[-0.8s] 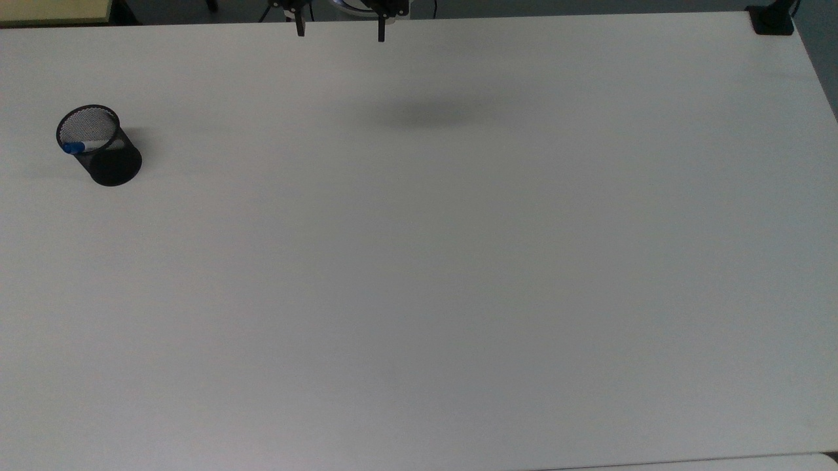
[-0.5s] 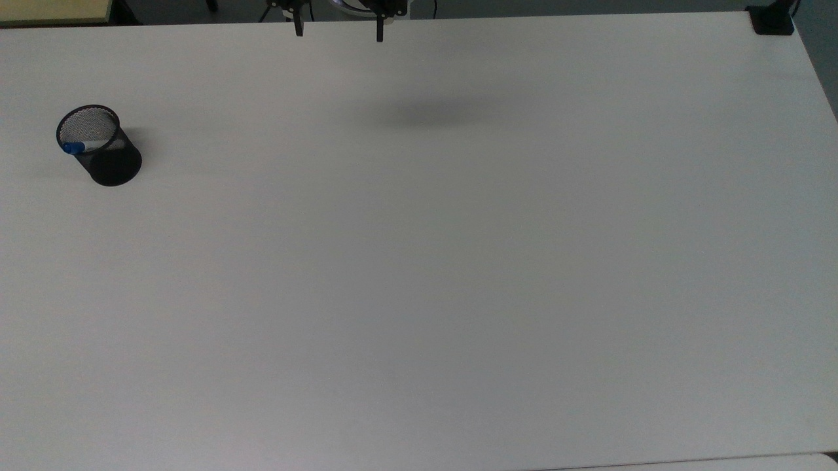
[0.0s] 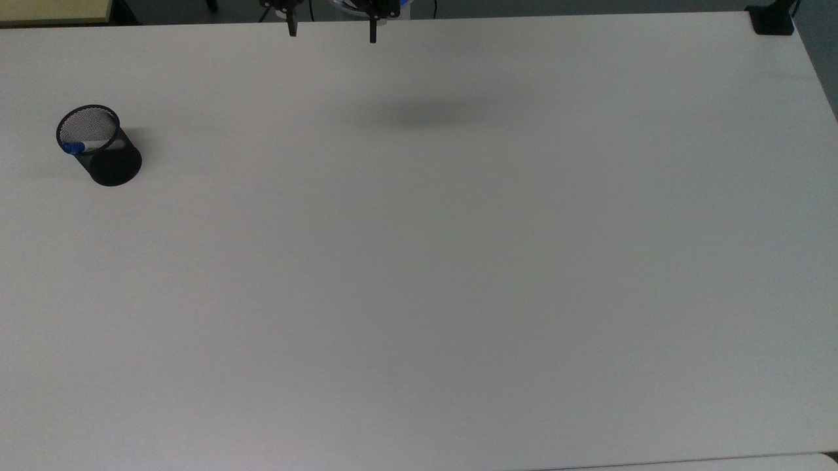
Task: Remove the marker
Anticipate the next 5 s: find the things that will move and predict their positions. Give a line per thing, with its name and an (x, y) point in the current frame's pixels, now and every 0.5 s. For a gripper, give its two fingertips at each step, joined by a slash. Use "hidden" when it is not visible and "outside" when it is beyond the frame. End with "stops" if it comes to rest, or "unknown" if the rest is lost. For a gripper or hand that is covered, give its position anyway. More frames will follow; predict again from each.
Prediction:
white marker with blue cap: (97, 147) (97, 147) (97, 147) (97, 147) (97, 147) (95, 146) (79, 134) (81, 105) (141, 95) hidden (250, 152)
gripper: (298, 31)/(370, 37) (217, 33)/(289, 45) (87, 72)/(153, 85) (51, 110)/(109, 125) (51, 140)/(93, 150) (73, 156)/(85, 158) (63, 152)/(74, 154) (35, 103)/(48, 106) (125, 110)/(137, 111) (196, 146)/(206, 145) (213, 163)/(239, 161)

